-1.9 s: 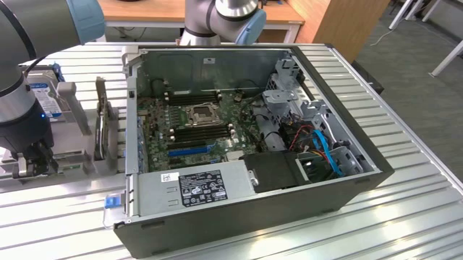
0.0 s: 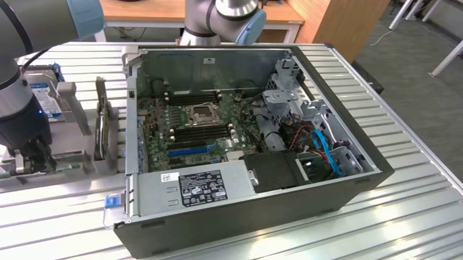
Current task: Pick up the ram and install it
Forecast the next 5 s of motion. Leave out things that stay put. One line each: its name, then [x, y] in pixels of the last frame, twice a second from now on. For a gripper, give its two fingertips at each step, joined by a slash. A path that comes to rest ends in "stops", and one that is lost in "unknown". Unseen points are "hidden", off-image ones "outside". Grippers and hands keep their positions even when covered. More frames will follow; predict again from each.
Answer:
green RAM stick: [38, 172] [36, 171] [35, 169] [34, 168] [32, 166] [30, 164] [29, 161] [27, 159] [25, 158] [24, 156] [22, 153]
black robot gripper: [41, 171]/[42, 168] [40, 170]/[41, 166] [39, 168]/[40, 165] [39, 167]/[39, 163] [37, 165]/[37, 161] [35, 163]/[36, 159] [34, 161]/[34, 157] [32, 159]/[33, 155] [31, 156]/[31, 153] [29, 154]/[30, 151] [28, 152]/[29, 148]

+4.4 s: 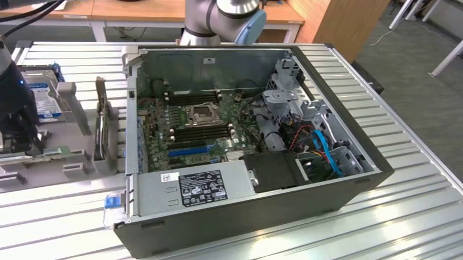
green RAM stick: [24, 156] [22, 154] [20, 151] [18, 149] [17, 146] [15, 144] [13, 142] [11, 139] [9, 136] [7, 133] [5, 129]
black robot gripper: [30, 155]/[30, 151] [28, 152]/[29, 149] [27, 150]/[28, 146] [25, 147]/[26, 144] [24, 145]/[25, 141] [22, 142]/[23, 139] [21, 140]/[21, 136] [19, 137]/[20, 133] [17, 134]/[18, 130] [15, 131]/[15, 127] [12, 127]/[13, 123]

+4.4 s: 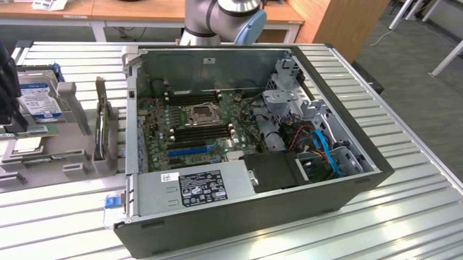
green RAM stick: [7, 134] [5, 130] [4, 126] [2, 122] [1, 119] [1, 116] [0, 113] [0, 110] [0, 107] stops
black robot gripper: [15, 131]/[16, 128] [12, 127]/[13, 124] [10, 124]/[11, 120] [8, 120]/[8, 116] [5, 117]/[6, 113] [3, 114]/[4, 110] [1, 111]/[2, 107] [0, 108]/[1, 104] [0, 105]/[0, 102] stops

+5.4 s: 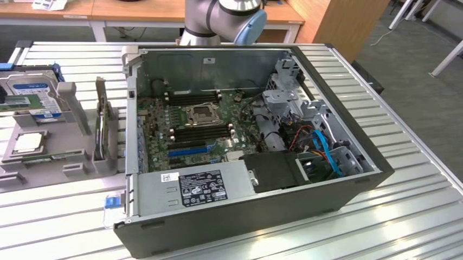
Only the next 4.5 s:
green RAM stick: [0, 105] [0, 104] [0, 104] [0, 104] [1, 104] [4, 104] [9, 103] [15, 103] [21, 102] [27, 102]
black robot gripper: [0, 103]/[0, 100] [2, 103]/[2, 99] [4, 103]/[4, 99] [6, 103]/[7, 99] [11, 102]/[12, 99] [16, 102]/[17, 98] [22, 101]/[22, 97] [28, 101]/[29, 97] [34, 101]/[35, 97] [41, 100]/[42, 97]

